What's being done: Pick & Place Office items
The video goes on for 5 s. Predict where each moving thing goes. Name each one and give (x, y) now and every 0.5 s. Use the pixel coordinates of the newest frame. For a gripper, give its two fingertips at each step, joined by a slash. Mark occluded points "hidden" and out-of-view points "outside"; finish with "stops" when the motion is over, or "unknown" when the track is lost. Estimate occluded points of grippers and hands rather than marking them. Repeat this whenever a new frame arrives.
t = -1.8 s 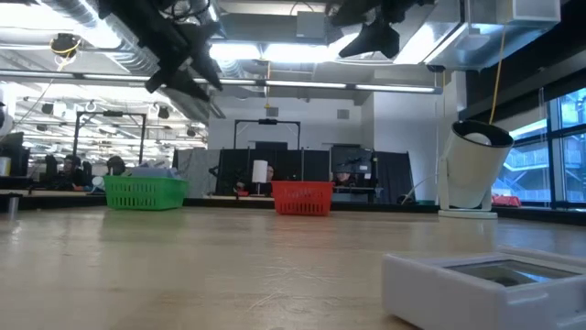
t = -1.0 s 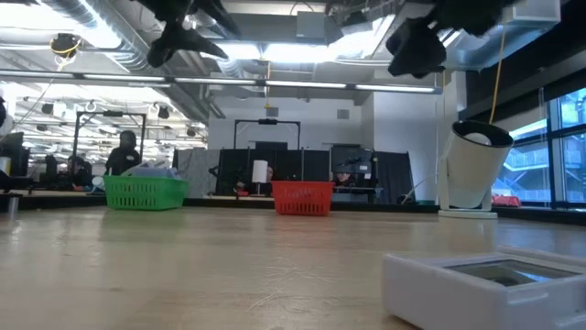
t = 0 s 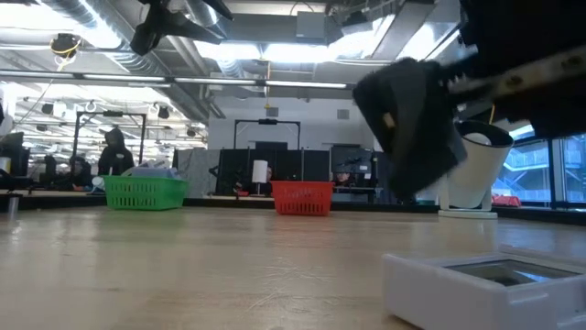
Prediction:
white digital timer: (499, 293) (499, 293) (488, 292) (402, 162) (333, 57) hidden hidden hidden (331, 128) (312, 167) (310, 177)
robot's left gripper: (221, 43)/(233, 22) (221, 42)/(233, 21) (221, 43)/(233, 21) (221, 42)/(233, 21) (221, 43)/(233, 21) (218, 44)/(231, 27) (206, 40)/(220, 29) (194, 46)/(209, 44) (211, 73)/(224, 67) (207, 73)/(221, 66) (204, 72)/(219, 66)
robot's right gripper: outside/(398, 189) outside/(393, 269) (541, 328)/(433, 292) (493, 273)/(417, 256) (332, 28)/(325, 45) outside outside (326, 54)/(335, 59) (319, 142)/(329, 144) (308, 168)/(317, 172) (307, 177)/(317, 181)

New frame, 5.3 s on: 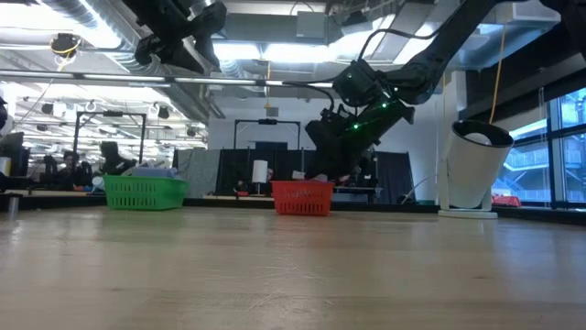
white digital timer: (310, 177) (310, 177) (308, 185) (305, 193) stops
robot's left gripper: (204, 72)/(219, 66) (205, 72)/(219, 66) (207, 71)/(221, 64) (186, 33)/(198, 25) (161, 28)/(172, 21) (115, 46)/(126, 37) (141, 82)/(150, 72) (148, 110)/(157, 101) (140, 124)/(151, 116) stops
robot's right gripper: (306, 177)/(316, 181) (306, 177)/(317, 181) (306, 159)/(320, 166) (335, 83)/(347, 94) (375, 60)/(384, 71) (390, 74)/(399, 83) (391, 80)/(400, 89) (399, 127)/(410, 137) (410, 119)/(418, 133) (418, 124)/(425, 140) (425, 112)/(431, 128)

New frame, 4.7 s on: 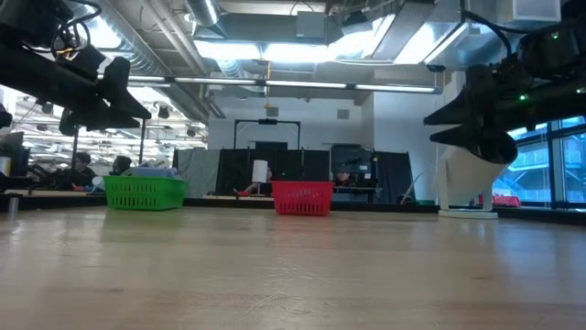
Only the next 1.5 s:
robot's right gripper: (422, 123)/(428, 139) (427, 105)/(432, 121) stops

